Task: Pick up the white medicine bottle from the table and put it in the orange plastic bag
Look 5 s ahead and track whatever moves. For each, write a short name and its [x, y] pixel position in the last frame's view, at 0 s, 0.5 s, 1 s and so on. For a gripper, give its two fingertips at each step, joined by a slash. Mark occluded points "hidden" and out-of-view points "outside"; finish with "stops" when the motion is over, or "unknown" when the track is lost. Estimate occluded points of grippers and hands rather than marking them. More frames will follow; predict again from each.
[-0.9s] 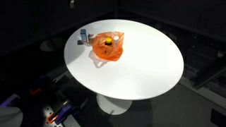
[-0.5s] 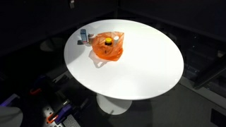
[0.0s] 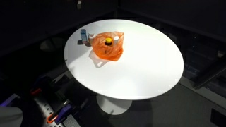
white medicine bottle: [92, 39] [92, 39] [92, 39] [92, 39] [92, 39] [92, 39] [92, 39] [92, 39] [91, 34] [92, 29] [92, 27]
gripper: [79, 9]/[70, 2] [86, 15]/[80, 9] [86, 19]/[84, 14] [87, 22]/[84, 17] [92, 29]/[89, 23] [92, 34]/[89, 28] [93, 36]/[90, 30] [93, 36]/[91, 33] [92, 32]/[91, 29] [93, 24]/[92, 21] [93, 22]/[92, 19]

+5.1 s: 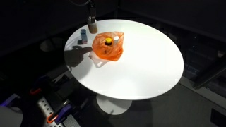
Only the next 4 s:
white medicine bottle: [93, 27] [95, 32] [97, 37] [99, 42] [100, 44] [100, 46] stops
gripper: [93, 22]/[92, 19] [99, 28]/[98, 24] [100, 33]/[100, 30] [100, 39]/[99, 35] [102, 40]/[101, 37] [102, 44]/[101, 40] [101, 44]/[100, 41] [100, 41]/[98, 35] [94, 34]/[90, 28]

